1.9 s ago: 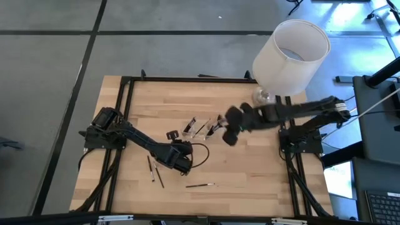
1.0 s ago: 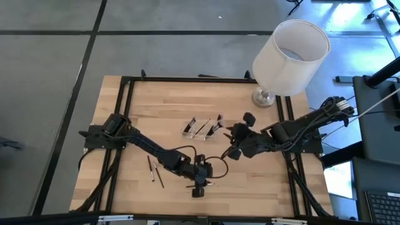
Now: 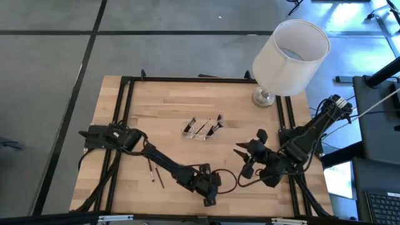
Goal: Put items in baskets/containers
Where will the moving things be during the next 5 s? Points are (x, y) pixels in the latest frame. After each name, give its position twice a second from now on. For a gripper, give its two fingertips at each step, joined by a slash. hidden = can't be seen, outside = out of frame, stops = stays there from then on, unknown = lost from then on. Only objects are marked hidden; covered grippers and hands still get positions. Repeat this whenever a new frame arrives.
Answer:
robot's left gripper: (216, 184)/(216, 188) (210, 183)/(210, 183) (220, 136)/(220, 136) (232, 112)/(232, 112) (221, 109)/(221, 109) (223, 114)/(223, 114) (225, 123)/(229, 128) (185, 158)/(188, 162) (161, 165)/(168, 168) (150, 177)/(151, 182) (156, 177)/(153, 182)
robot's right gripper: (234, 150)/(236, 145) (234, 149)/(236, 144) (236, 144)/(238, 139) (248, 148)/(251, 143) (251, 149)/(253, 143) (251, 148)/(253, 143) (251, 149)/(253, 143) (251, 151)/(253, 146) (249, 153)/(251, 148) (248, 151)/(250, 146) (245, 150)/(247, 145)

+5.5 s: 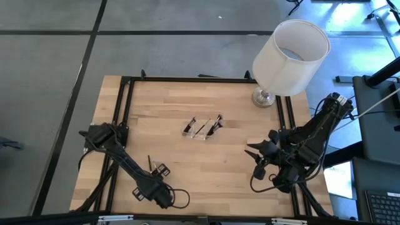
black brush with wide silver ferrule: (151, 169) hidden hidden hidden hidden hidden (212, 127) stops
robot's left gripper: (154, 177)/(150, 181) (157, 178)/(157, 178) (185, 146)/(185, 146) (213, 114)/(213, 114) (218, 116)/(218, 117) (218, 123)/(221, 127) (187, 155)/(190, 159) (155, 163)/(161, 165) (152, 165)/(158, 167) stops

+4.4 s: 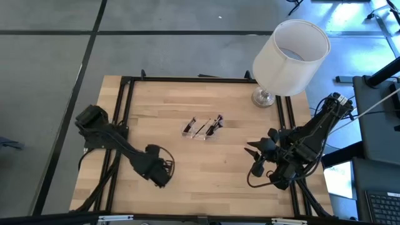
slim black fine-tipped brush: hidden hidden hidden hidden hidden hidden (167, 107) (160, 102) (159, 101) (161, 98) hidden
robot's left gripper: (154, 162)/(159, 163) (152, 165)/(156, 165) (155, 160)/(156, 161) (184, 121)/(184, 121) (199, 109)/(199, 109) (192, 115)/(192, 115) (177, 95)/(178, 96) (159, 95)/(163, 98) (161, 99)/(162, 99) (167, 92)/(168, 93) (189, 101)/(189, 101)
robot's right gripper: (245, 149)/(247, 144) (245, 149)/(247, 144) (245, 149)/(247, 144) (244, 148)/(247, 143) (245, 147)/(248, 142) (245, 147)/(248, 142) (245, 139)/(248, 134) (246, 127)/(250, 123) stops

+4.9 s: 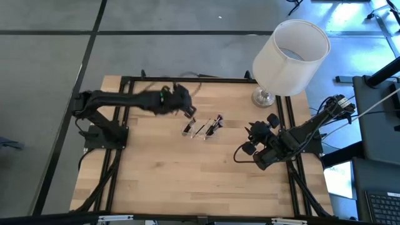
robot's left gripper: (185, 97)/(186, 98) (193, 111)/(194, 111) (193, 114)/(196, 116) (183, 112)/(187, 115) (180, 109)/(181, 110) (179, 106)/(180, 107) (166, 112)/(166, 112) (159, 112)/(159, 112) (157, 117)/(157, 118) (158, 121)/(158, 121) (158, 124)/(158, 124)
robot's right gripper: (245, 128)/(249, 124) (245, 128)/(249, 125) (245, 130)/(249, 126) (243, 127)/(247, 123) (222, 149)/(222, 149) (235, 124)/(235, 124) (245, 118)/(245, 118) (251, 130)/(250, 129) (251, 127)/(251, 126) (251, 127)/(250, 126) (249, 120)/(249, 120)

